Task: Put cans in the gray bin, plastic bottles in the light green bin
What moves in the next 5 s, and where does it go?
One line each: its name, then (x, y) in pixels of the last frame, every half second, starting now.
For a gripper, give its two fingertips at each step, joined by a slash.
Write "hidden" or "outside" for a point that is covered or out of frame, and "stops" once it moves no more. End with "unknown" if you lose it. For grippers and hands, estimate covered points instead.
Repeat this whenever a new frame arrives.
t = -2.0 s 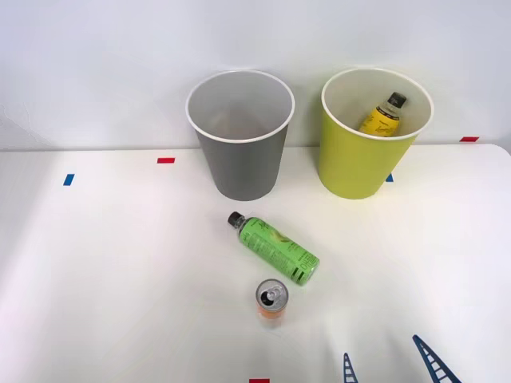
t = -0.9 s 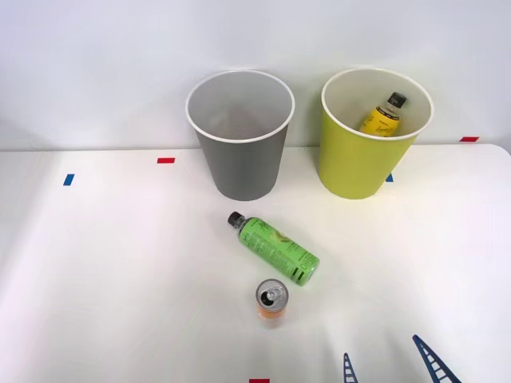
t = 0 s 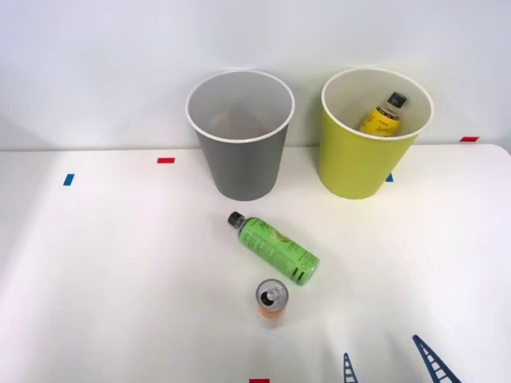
orange and white can: (271, 303) (271, 303) (271, 303) (271, 303) (271, 303) (271, 303) (271, 303) (275, 302) (282, 301) (290, 282) (296, 227)
robot's right gripper: (349, 357)/(413, 341) (349, 357)/(413, 341) (343, 370)/(405, 349) (311, 377)/(365, 337) (286, 356)/(338, 316) (264, 328)/(314, 292) (248, 306)/(296, 272) (259, 297)/(286, 278) (272, 287)/(272, 287) (284, 277)/(285, 277) (288, 211)/(288, 210)

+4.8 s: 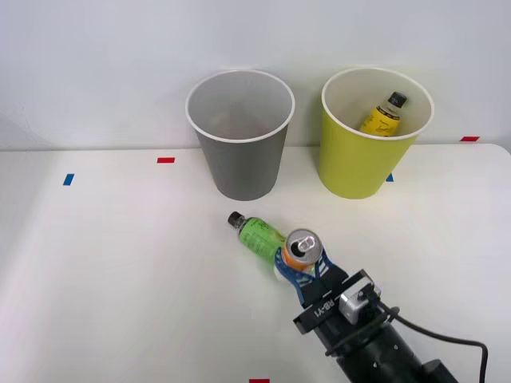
orange and white can: (298, 255) (293, 185) (286, 111) (267, 60) (244, 50) hidden hidden hidden hidden hidden hidden
robot's right gripper: (288, 243)/(289, 243) (290, 166)/(290, 166) (275, 95)/(276, 94) (257, 30)/(258, 30) (231, 25)/(232, 25) (208, 40)/(235, 28) (200, 46)/(251, 22) (244, 100)/(299, 67) (329, 168)/(389, 141) (379, 229)/(443, 215) (394, 262)/(462, 257)

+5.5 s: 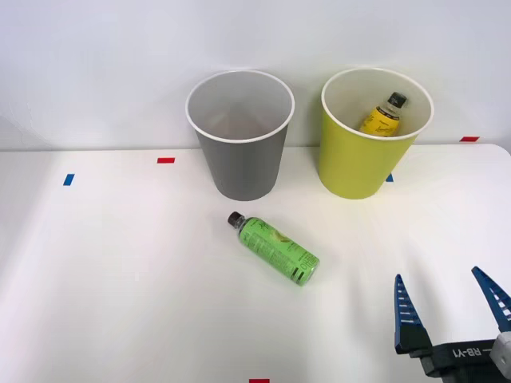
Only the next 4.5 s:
robot's right gripper: (401, 277)/(472, 271) (401, 303)/(467, 301) (389, 331)/(458, 322) (386, 350)/(458, 345) (382, 355)/(454, 351) (378, 360)/(450, 357) stops

